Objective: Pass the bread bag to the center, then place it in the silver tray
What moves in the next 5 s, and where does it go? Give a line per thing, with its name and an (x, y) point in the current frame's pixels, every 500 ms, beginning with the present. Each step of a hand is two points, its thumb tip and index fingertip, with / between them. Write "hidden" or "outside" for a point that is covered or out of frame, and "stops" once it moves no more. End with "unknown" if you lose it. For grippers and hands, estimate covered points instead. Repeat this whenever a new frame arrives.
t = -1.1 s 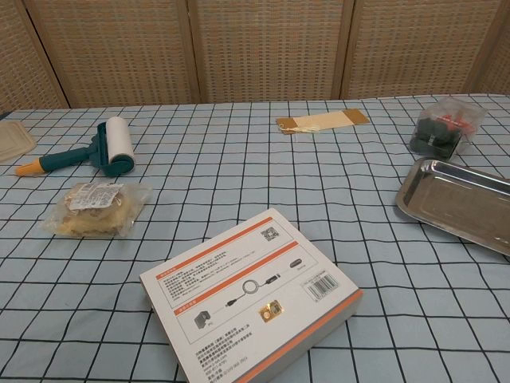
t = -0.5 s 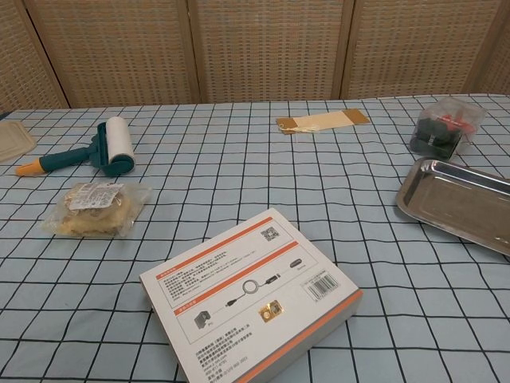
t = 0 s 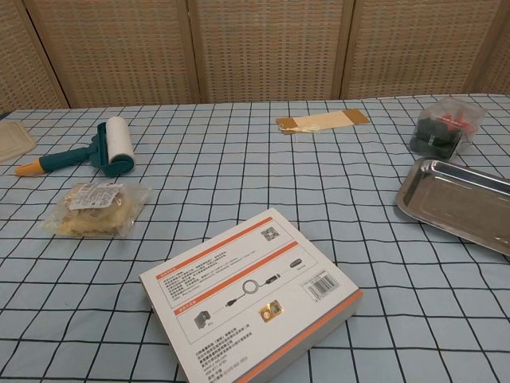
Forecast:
bread in clear bag: (97, 210) (97, 210) (101, 205) (159, 173) (227, 162) (279, 178) stops
left robot hand: outside (46, 225)/(91, 155) (90, 228)/(120, 174) (155, 191)/(174, 147) (215, 165)/(239, 112) (254, 152)/(289, 86) (72, 128)/(107, 45) outside outside outside outside
right robot hand: outside outside outside outside outside outside outside outside (405, 184)/(372, 101) (313, 201)/(285, 133) (294, 207)/(272, 146)

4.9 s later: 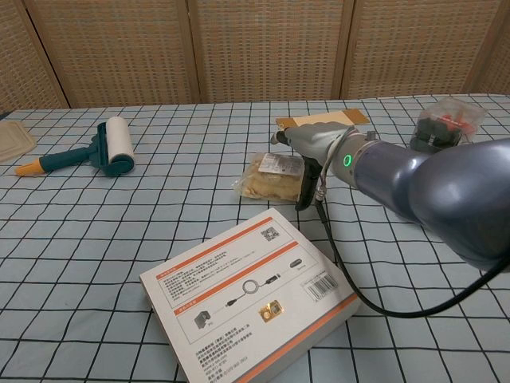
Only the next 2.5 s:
bread in clear bag: (277, 177) (271, 182) (340, 125) (459, 127) (487, 166) (497, 194)
right robot hand: (297, 209)/(273, 143) (281, 201)/(268, 160) (347, 147)/(338, 100) (470, 153)/(460, 102) (504, 186)/(496, 138) outside

